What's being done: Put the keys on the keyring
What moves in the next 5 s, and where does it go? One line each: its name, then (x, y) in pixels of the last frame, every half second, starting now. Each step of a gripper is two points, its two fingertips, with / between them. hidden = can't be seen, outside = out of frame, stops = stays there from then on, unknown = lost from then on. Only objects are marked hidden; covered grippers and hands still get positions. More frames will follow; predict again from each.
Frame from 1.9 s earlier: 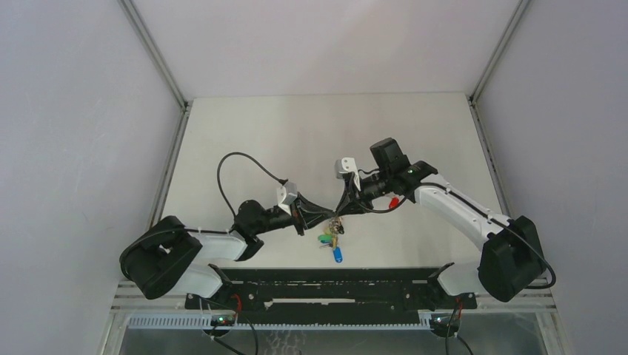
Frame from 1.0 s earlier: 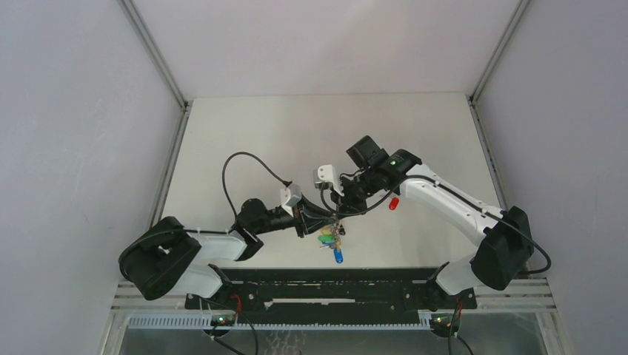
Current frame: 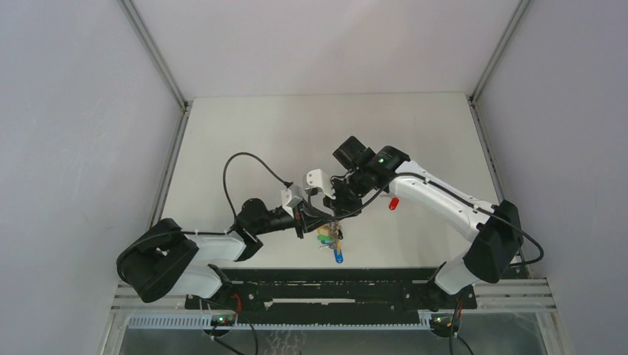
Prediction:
robot's left gripper: (334, 217)/(334, 217) (333, 213)/(333, 213) (333, 213)/(333, 213) (333, 213)/(333, 213) (333, 212)/(333, 212) (333, 210)/(333, 210) (333, 209)/(333, 209) (333, 209)/(333, 209) (333, 208)/(333, 210) (319, 201)/(326, 214) (292, 184)/(313, 202)

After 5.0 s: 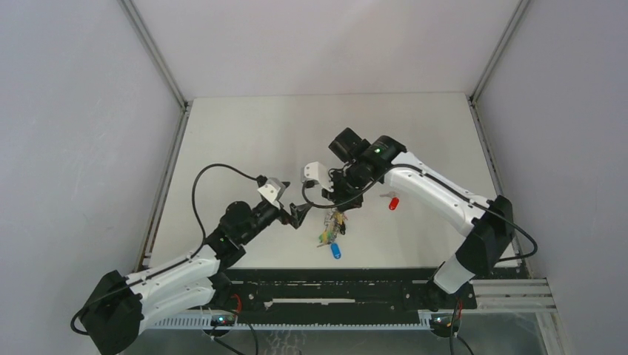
robot's left gripper: (291, 183)/(312, 201) (303, 194)/(319, 212) (319, 202)/(327, 218) (326, 206)/(329, 215) (324, 204)/(327, 211) (324, 205)/(326, 212) (326, 210)/(328, 218) (330, 218)/(330, 220) (327, 224)/(327, 226) (322, 213)/(324, 218) (326, 213)/(328, 218)

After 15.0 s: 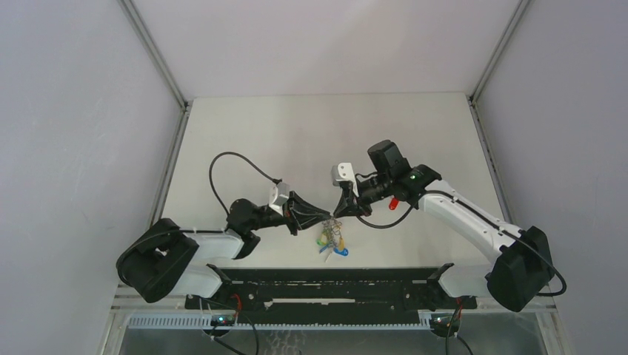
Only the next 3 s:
large keyring with colored tagged keys: (333, 237) (336, 232) (336, 231) (334, 225) (329, 216) stops
robot's left gripper: (330, 214)/(330, 215) (328, 203)/(329, 213) (324, 197)/(328, 208) (301, 188)/(312, 198) (276, 189)/(295, 195) (255, 194)/(280, 192) (226, 181)/(254, 178)
robot's right gripper: (334, 215)/(334, 215) (338, 210)/(338, 209) (343, 209)/(343, 209) (333, 191)/(333, 190) (330, 187)/(344, 174) (364, 165)/(384, 156) (401, 169)/(431, 164)

